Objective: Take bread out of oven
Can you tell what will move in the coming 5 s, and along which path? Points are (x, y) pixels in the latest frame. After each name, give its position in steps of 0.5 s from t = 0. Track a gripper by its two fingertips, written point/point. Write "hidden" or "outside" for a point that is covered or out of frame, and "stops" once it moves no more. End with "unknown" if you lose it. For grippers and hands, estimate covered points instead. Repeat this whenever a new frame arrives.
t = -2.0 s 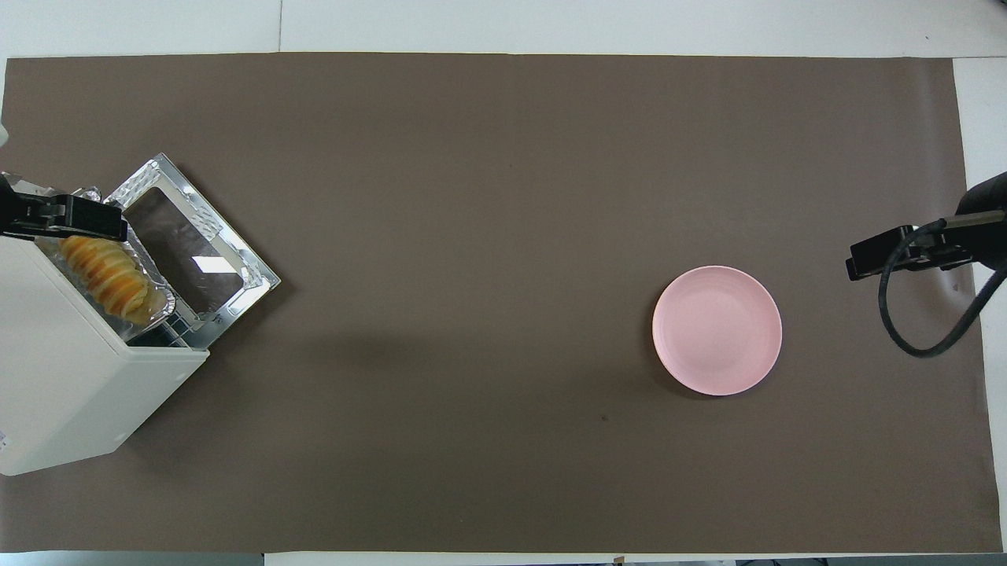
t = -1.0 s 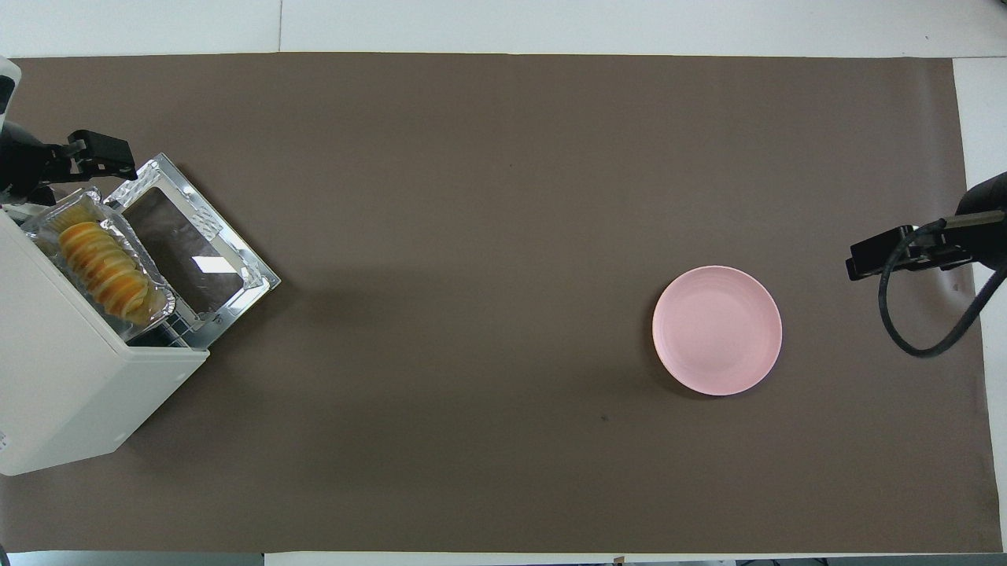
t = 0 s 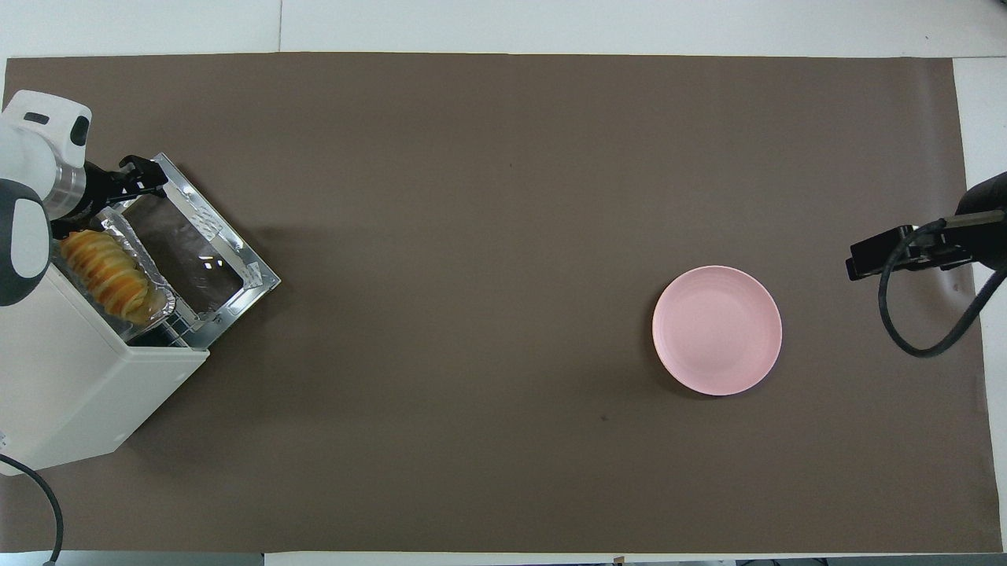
aluminium foil tray: (101, 266) (101, 266) (103, 264) (139, 248) (332, 222) (458, 253) (464, 273) stops
golden ridged bread: (105, 270) (110, 270) (114, 269) (147, 244) hidden (480, 261) (468, 270) (468, 273) (456, 274) stops
robot's left gripper: (153, 188)/(96, 220) (166, 202)/(119, 235) (161, 233)/(135, 248) (167, 222)/(166, 222) (365, 197)/(364, 197) (513, 257)/(512, 257) (507, 266)/(506, 266) (516, 261)/(488, 261) (444, 180)/(383, 193) (240, 162)/(166, 179) (158, 213)/(74, 224)
robot's right gripper: (940, 260)/(854, 269) (940, 260)/(854, 269) (940, 260)/(854, 269) (940, 260)/(854, 269) (940, 260)/(854, 269) (940, 260)/(854, 269) (940, 260)/(854, 269) (941, 264)/(856, 274) (931, 263)/(846, 274) (774, 245)/(700, 273) (580, 246)/(524, 280)

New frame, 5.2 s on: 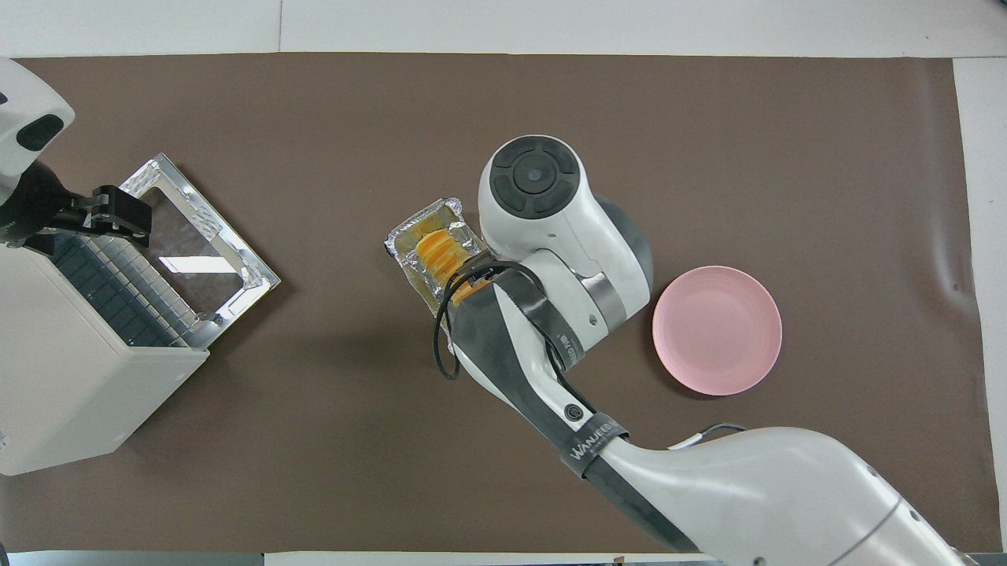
aluminium foil tray: (459, 278) (459, 278) (459, 278) (461, 278) (468, 275) (496, 252) (588, 181) (648, 180) (691, 181) stops
golden ridged bread: (456, 274) (456, 274) (457, 273) (460, 271) (466, 271) (495, 252) (590, 183) (645, 180) (684, 179) stops
robot's left gripper: (138, 232)/(49, 240) (158, 255)/(73, 265) (176, 265)/(91, 271) (160, 268)/(75, 271) stops
robot's right gripper: (541, 238)/(490, 271) (509, 221)/(464, 257) (509, 227)/(471, 264) (501, 238)/(482, 254) (498, 250)/(497, 251) (532, 226)/(531, 226) (632, 170)/(631, 170) (726, 161)/(725, 162) (726, 175)/(716, 178) (732, 161)/(684, 179) (719, 162)/(672, 182)

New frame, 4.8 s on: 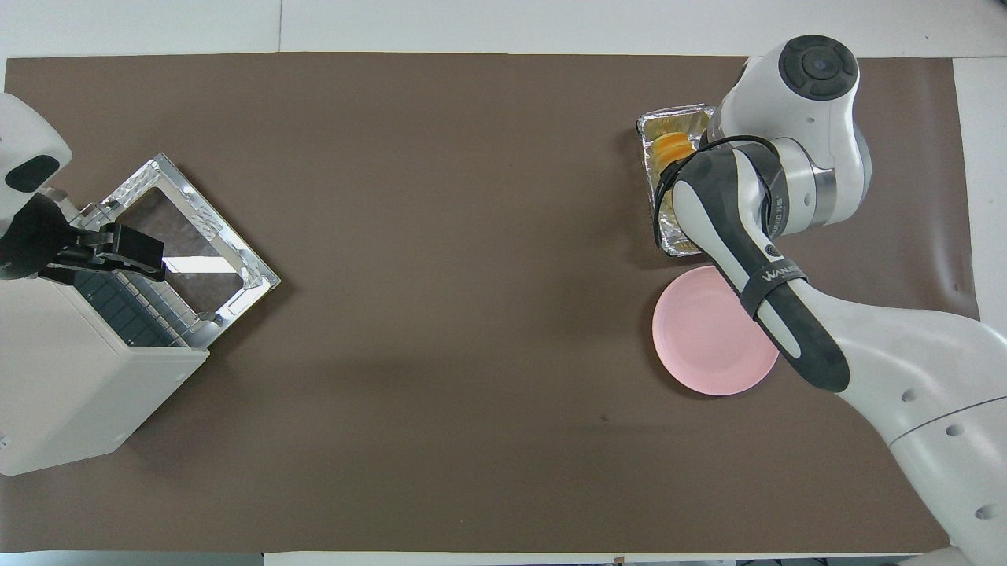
golden ridged bread: (684, 179) (684, 179) (691, 182) (717, 210) (734, 280) (728, 341) (714, 341) stops
robot's right gripper: (723, 162)/(675, 182) (703, 170)/(669, 185) (690, 177)/(684, 180) (726, 196)/(721, 198) (751, 294)/(746, 296) (729, 342)/(724, 344) (713, 339)/(709, 341) (753, 320)/(705, 338) (841, 289)/(773, 309) (916, 282)/(837, 303) (919, 264)/(842, 281)

